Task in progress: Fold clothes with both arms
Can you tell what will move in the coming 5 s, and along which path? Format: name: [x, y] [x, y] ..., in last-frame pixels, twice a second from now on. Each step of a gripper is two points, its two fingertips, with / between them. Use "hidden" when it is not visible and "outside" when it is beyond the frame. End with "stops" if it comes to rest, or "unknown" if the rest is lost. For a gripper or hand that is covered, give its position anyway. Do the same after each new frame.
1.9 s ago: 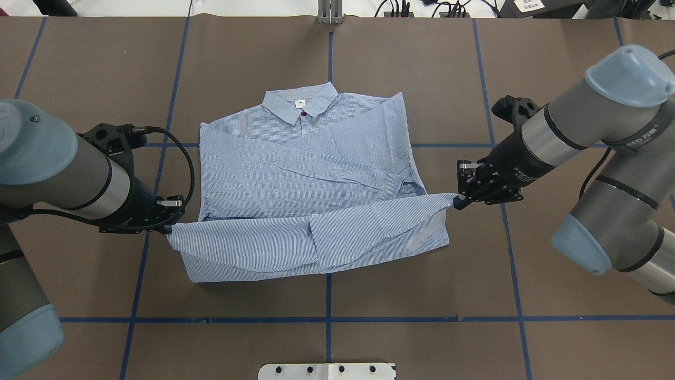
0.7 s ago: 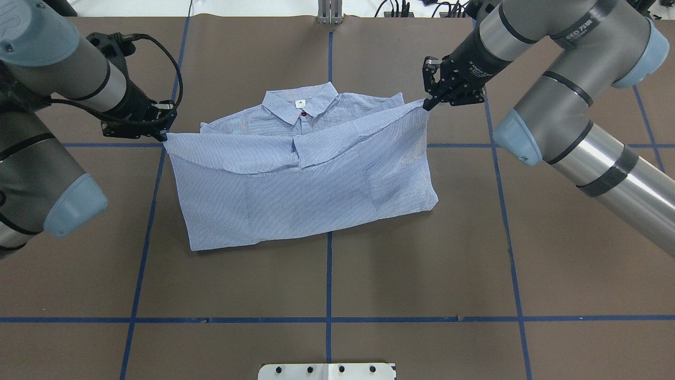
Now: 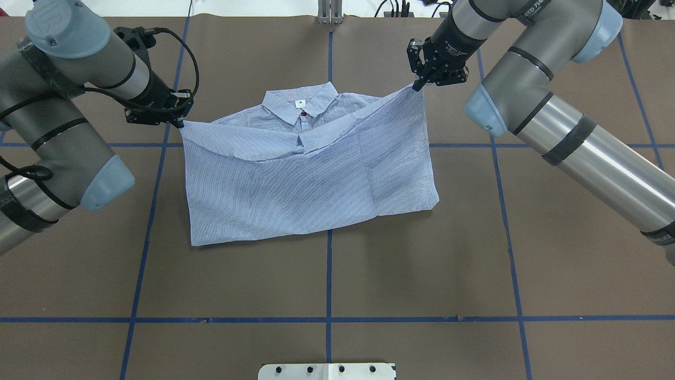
light blue striped shirt: [309, 166] [309, 165] [309, 164] [309, 164] [309, 164] [309, 164] [309, 164] [309, 164] [309, 164] [309, 164] [325, 173]
robot's left gripper: [181, 124]/[181, 124] [182, 125]/[182, 125] [182, 126]/[182, 126] [184, 124]/[184, 124] [183, 123]/[183, 123] [173, 120]/[183, 117] [158, 121]/[194, 110] [159, 118]/[197, 106] [159, 114]/[198, 103] [157, 112]/[195, 100] [153, 108]/[191, 95]
robot's right gripper: [416, 88]/[416, 88] [422, 90]/[422, 90] [424, 92]/[424, 92] [423, 91]/[423, 91] [423, 88]/[423, 88] [416, 79]/[431, 87] [409, 73]/[443, 91] [416, 132]/[451, 147] [416, 181]/[451, 192] [419, 191]/[435, 196] [434, 202]/[434, 202]

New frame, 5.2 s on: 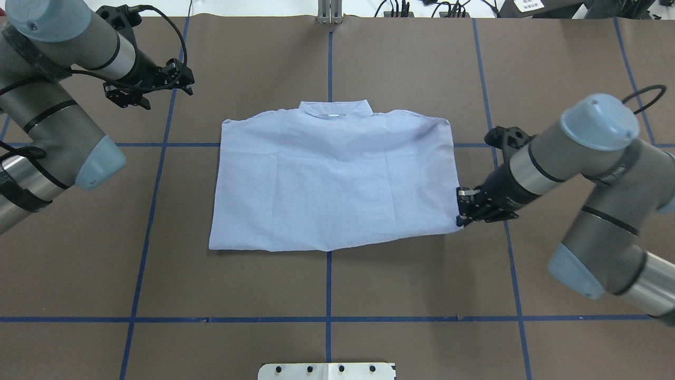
light blue striped shirt: [334, 178] [397, 237] [405, 252] [408, 262] [408, 262] [408, 262] [408, 262] [410, 262] [396, 244] [373, 212] [349, 181]
robot's left gripper: [151, 105]/[190, 93] [148, 104]/[187, 91] [153, 109]/[192, 97] [188, 172]/[227, 160] [248, 245]/[282, 232] [256, 256]/[287, 244] [254, 261]/[284, 249] [263, 265]/[281, 258] [267, 244]/[268, 243] [275, 138]/[275, 138] [289, 71]/[290, 71]
robot's right gripper: [458, 222]/[459, 223] [513, 313]/[513, 313] [498, 344]/[516, 348] [437, 238]/[477, 250] [436, 182]/[475, 196] [438, 175]/[477, 190] [434, 172]/[473, 186] [434, 171]/[473, 186] [436, 171]/[475, 186] [437, 166]/[476, 181] [439, 163]/[477, 178]

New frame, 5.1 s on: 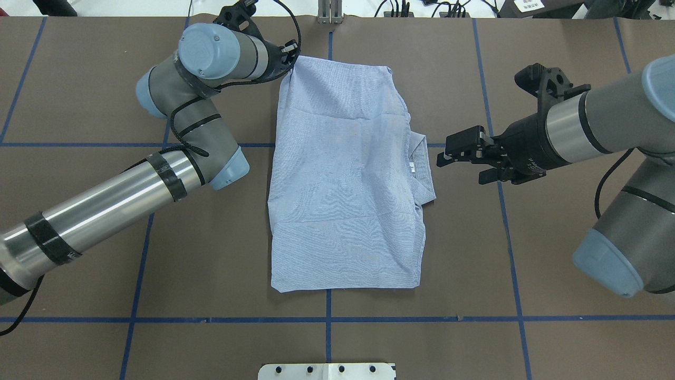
robot's left gripper: [289, 67]/[290, 66] [287, 57]/[293, 53] [249, 65]/[279, 52] [215, 83]/[246, 71] [213, 81]/[247, 68] [223, 77]/[258, 64] [233, 74]/[269, 61] stops
robot's right gripper: [439, 162]/[477, 178] [439, 162]/[478, 178] [415, 153]/[453, 164] [393, 157]/[431, 163] [403, 167]/[440, 167] [405, 186]/[442, 190] [402, 197]/[434, 201] [391, 196]/[416, 199] [390, 204]/[414, 206] [397, 207]/[407, 208] [405, 197]/[405, 197]

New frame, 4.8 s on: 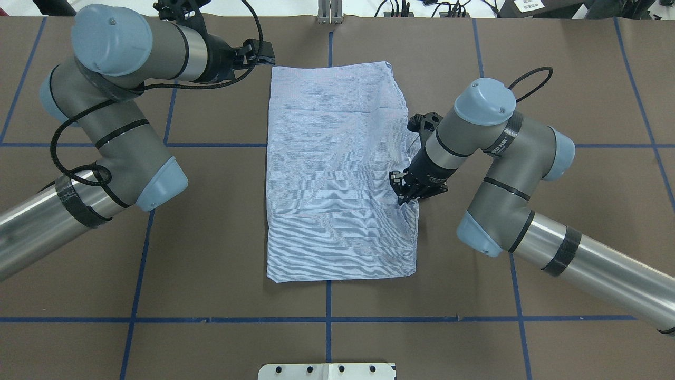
robot's left gripper: [235, 74]/[272, 61] [235, 74]/[271, 61] [233, 75]/[270, 62] [250, 133]/[285, 118] [267, 223]/[300, 205] [270, 264]/[304, 247] [277, 282]/[306, 268] [285, 279]/[298, 273] [294, 272]/[294, 271] stops
robot's right gripper: [401, 202]/[402, 202] [415, 196]/[416, 196] [410, 194]/[428, 197] [410, 165]/[445, 172] [418, 159]/[453, 167] [417, 159]/[452, 169] [416, 159]/[452, 170] [417, 159]/[453, 170] [403, 181]/[439, 196] [401, 226]/[436, 248] [393, 258]/[430, 279]

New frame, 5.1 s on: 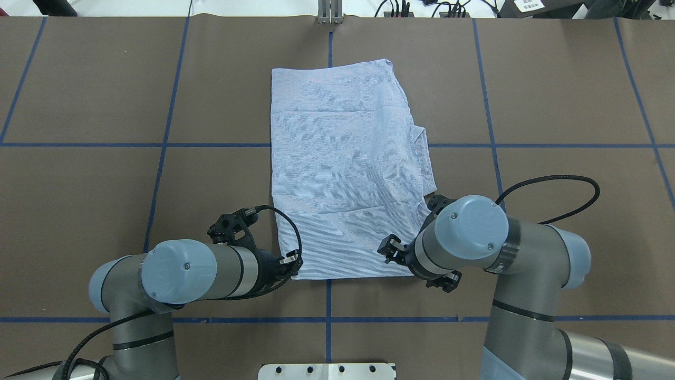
robot's right gripper: [390, 259]/[427, 281] [386, 254]/[422, 275] [393, 250]/[429, 271] [394, 261]/[430, 281] [399, 258]/[425, 273] [405, 260]/[421, 269] [398, 256]/[431, 274] [398, 259]/[433, 279] stops

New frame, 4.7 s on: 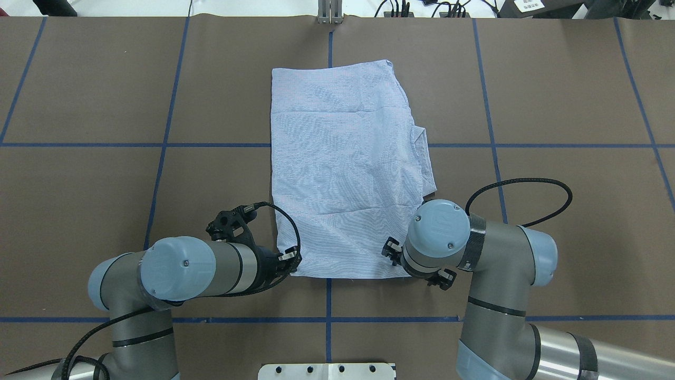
light blue striped shirt: [347, 173] [349, 175] [353, 176] [352, 178] [348, 186] [340, 218] [343, 237] [344, 214] [343, 198] [346, 189] [348, 184]
robot's left gripper: [293, 267]/[293, 266] [292, 267]/[293, 266] [292, 267]/[293, 266] [295, 267]/[295, 266] [295, 277]/[296, 276] [288, 299]/[289, 298] [277, 304]/[278, 304] [286, 252]/[287, 252] [271, 175]/[272, 174] [287, 148]/[288, 147] [283, 141]/[284, 140]
robot's right gripper: [398, 263]/[430, 280] [400, 263]/[426, 278] [410, 268]/[415, 270] [408, 265]/[410, 266] [406, 272]/[408, 274] [408, 316]/[410, 317] [404, 327]/[407, 329] [395, 240]/[398, 242] [388, 169]/[390, 170] [378, 137]/[380, 138] [376, 130]/[379, 132]

